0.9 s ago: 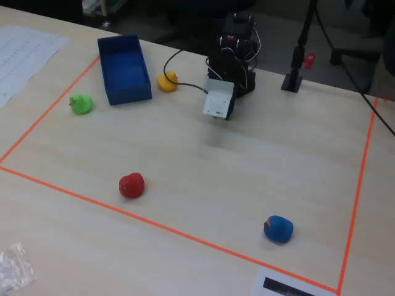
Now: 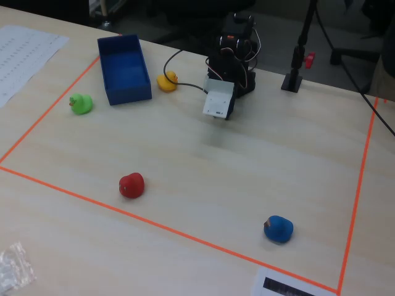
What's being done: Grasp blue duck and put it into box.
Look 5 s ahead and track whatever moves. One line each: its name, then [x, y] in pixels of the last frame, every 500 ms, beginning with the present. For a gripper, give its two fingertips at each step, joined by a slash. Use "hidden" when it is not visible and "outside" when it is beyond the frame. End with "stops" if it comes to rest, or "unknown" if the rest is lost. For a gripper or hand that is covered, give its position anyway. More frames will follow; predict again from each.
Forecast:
blue rubber duck: [278, 229] [278, 229] [278, 229] [278, 229] [278, 229] [278, 229] [278, 229] [278, 229] [278, 229] [258, 213] [233, 194]
black robot gripper: [215, 118]/[219, 118] [215, 118]/[219, 118] [215, 118]/[219, 118] [215, 119]/[220, 119] [232, 128]/[242, 127] [257, 156]/[280, 151] [258, 196]/[296, 187] [250, 223]/[293, 213] [250, 232]/[293, 222] [236, 218]/[273, 210] [219, 200]/[247, 194]

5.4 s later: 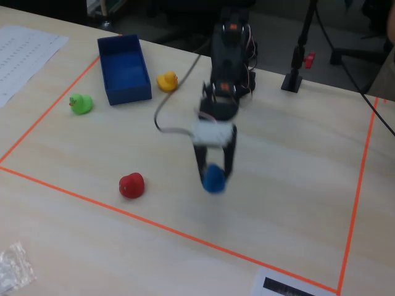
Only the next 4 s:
blue rubber duck: [214, 179] [167, 122] [120, 65] [113, 64] [114, 74] stops
black robot gripper: [204, 185]/[226, 181] [160, 126]/[174, 129] [116, 66]/[123, 76] [109, 52]/[111, 65] [121, 56]/[121, 69] [172, 88]/[174, 94] [213, 115]/[217, 116] stops

